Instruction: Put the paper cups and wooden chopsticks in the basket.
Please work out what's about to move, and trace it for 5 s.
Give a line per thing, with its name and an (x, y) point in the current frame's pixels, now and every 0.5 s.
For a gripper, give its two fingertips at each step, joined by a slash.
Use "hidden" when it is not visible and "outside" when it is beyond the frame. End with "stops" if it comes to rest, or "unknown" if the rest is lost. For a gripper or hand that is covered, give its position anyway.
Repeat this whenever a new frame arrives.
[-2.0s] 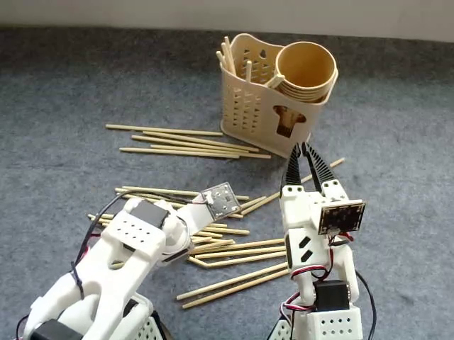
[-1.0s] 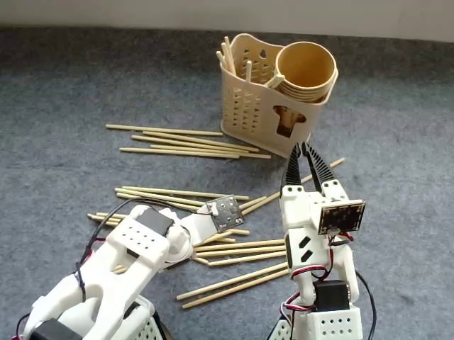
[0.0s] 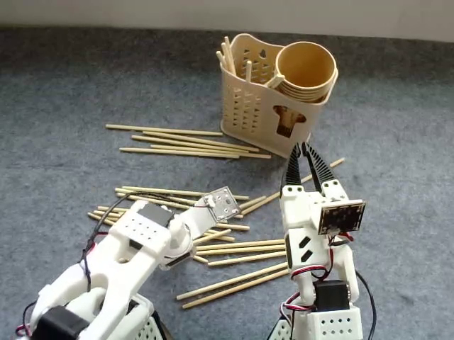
wooden chopstick: (167, 254) (164, 248) (166, 219) (182, 148) (204, 109) (226, 70) (240, 48) (241, 50) (249, 91) (251, 96) (251, 96)
left gripper: (160, 251)/(165, 259) (163, 243)/(168, 250) (165, 214)/(171, 220) (183, 137)/(191, 141) (203, 88)/(211, 91) (224, 39)/(232, 41) (236, 15)/(244, 16) (237, 29)/(245, 30) (226, 65)/(245, 70) (199, 125)/(219, 132) (180, 184)/(197, 196)

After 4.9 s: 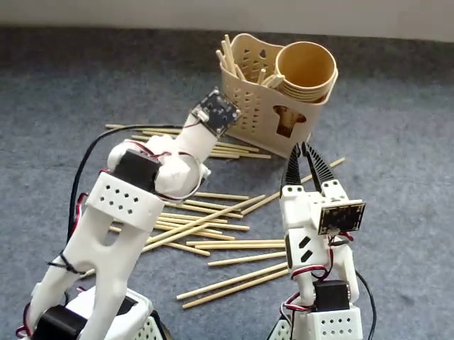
wooden chopstick: (145, 250) (145, 250) (145, 250) (148, 249) (147, 247) hidden hidden (221, 50) (232, 22) (238, 48) (245, 75)
wooden chopstick: (199, 225) (199, 225) (199, 225) (199, 211) stops
left gripper: (183, 177)/(201, 188) (167, 212)/(182, 224) (160, 235)/(172, 249) (165, 234)/(170, 242) (165, 232)/(170, 239) (176, 185)/(181, 190) (194, 110)/(201, 113) (211, 25)/(220, 25) (209, 0)/(220, 0) (201, 0)/(217, 0) (194, 0)/(213, 0)

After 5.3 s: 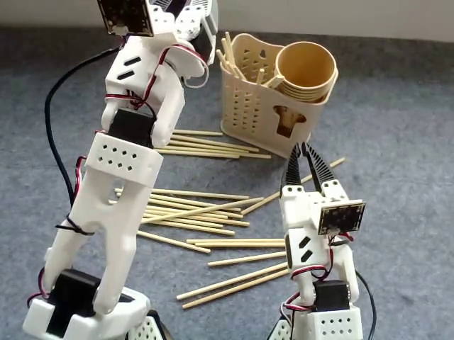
wooden chopstick: (199, 211) (199, 211) (199, 211) (199, 211) (199, 211) (199, 211) (199, 211) (199, 206) (197, 207) (194, 199) (195, 167)
left gripper: (190, 0)/(211, 0) (165, 27)/(184, 27) (151, 102)/(171, 105) (156, 165)/(175, 171) (175, 183)/(193, 194) (180, 190)/(196, 202) (188, 197)/(202, 211) (195, 200)/(203, 210) (196, 202)/(202, 210) (195, 194)/(200, 200) (196, 161)/(202, 167)
right gripper: (297, 143)/(304, 142) (297, 143)/(304, 142) (296, 146)/(303, 145) (297, 155)/(304, 154) (308, 185)/(315, 185) (317, 220)/(324, 221) (310, 233)/(317, 234) (307, 238)/(315, 239) stops

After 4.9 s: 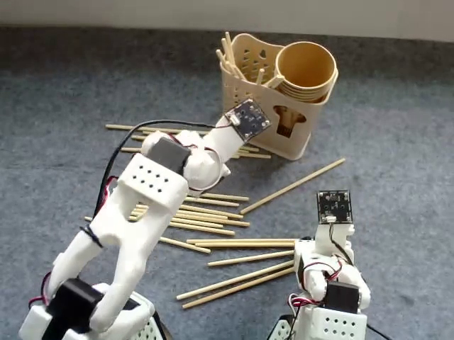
wooden chopstick: (191, 186) (210, 94) (225, 27) (232, 14) (231, 16) (227, 15) (221, 12) (222, 34) (231, 63) (245, 88) (248, 93)
left gripper: (193, 180)/(199, 186) (209, 84)/(216, 88) (226, 1)/(235, 2) (230, 0)/(240, 0) (226, 0)/(235, 0) (220, 0)/(229, 0) (213, 0)/(223, 0) (215, 21)/(225, 22) (201, 51)/(216, 53) (176, 79)/(199, 82) (136, 138)/(161, 140)
right gripper: (307, 238)/(315, 239) (307, 238)/(315, 239) (307, 238)/(315, 239) (307, 238)/(315, 239) (307, 238)/(315, 239) (307, 238)/(315, 239) (307, 238)/(315, 239) (307, 238)/(315, 239) (307, 238)/(315, 239) (307, 238)/(315, 239) (318, 239)/(325, 241)

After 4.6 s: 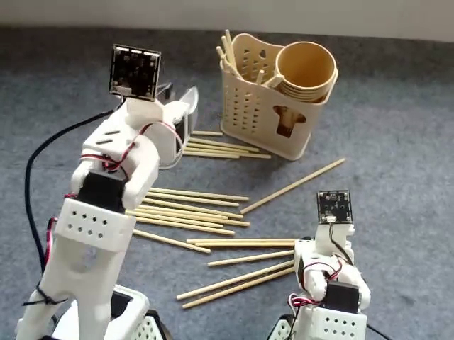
wooden chopstick: (293, 186) (293, 186) (293, 186) (293, 186) (293, 186) (293, 186) (293, 186) (293, 186) (294, 187) (300, 190) (311, 195)
left gripper: (171, 84)/(195, 88) (128, 151)/(152, 153) (116, 179)/(137, 181) (112, 198)/(130, 200) (109, 217)/(122, 218) (108, 221)/(121, 222) stops
right gripper: (307, 238)/(315, 239) (320, 240)/(328, 242) (333, 227)/(343, 230) (346, 210)/(358, 215) (359, 193)/(373, 201) (354, 170)/(371, 181) (344, 157)/(359, 170) (338, 157)/(352, 169) (337, 160)/(346, 169) (339, 162)/(346, 169) (343, 163)/(349, 169)

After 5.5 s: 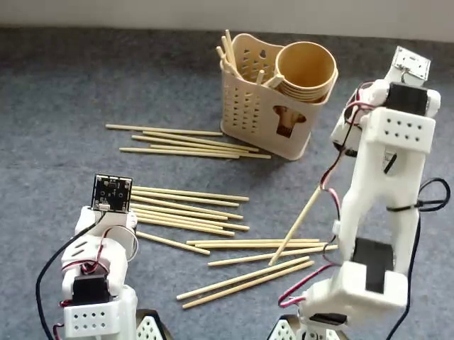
wooden chopstick: (306, 210) (300, 116) (294, 22) (279, 46) (265, 70) (250, 93) stops
left gripper: (110, 220)/(122, 222) (110, 220)/(122, 222) (110, 220)/(122, 222) (110, 220)/(122, 222) (110, 220)/(122, 222) (110, 220)/(122, 222) (110, 220)/(122, 222) (107, 221)/(119, 222) (100, 222)/(112, 223) stops
right gripper: (335, 159)/(342, 163) (332, 79)/(340, 81) (329, 0)/(338, 0) (315, 0)/(330, 0) (302, 0)/(321, 0) (288, 0)/(312, 0) (278, 93)/(304, 89) (245, 186)/(265, 175) (219, 242)/(234, 228) (217, 252)/(232, 238) (216, 261)/(230, 247)

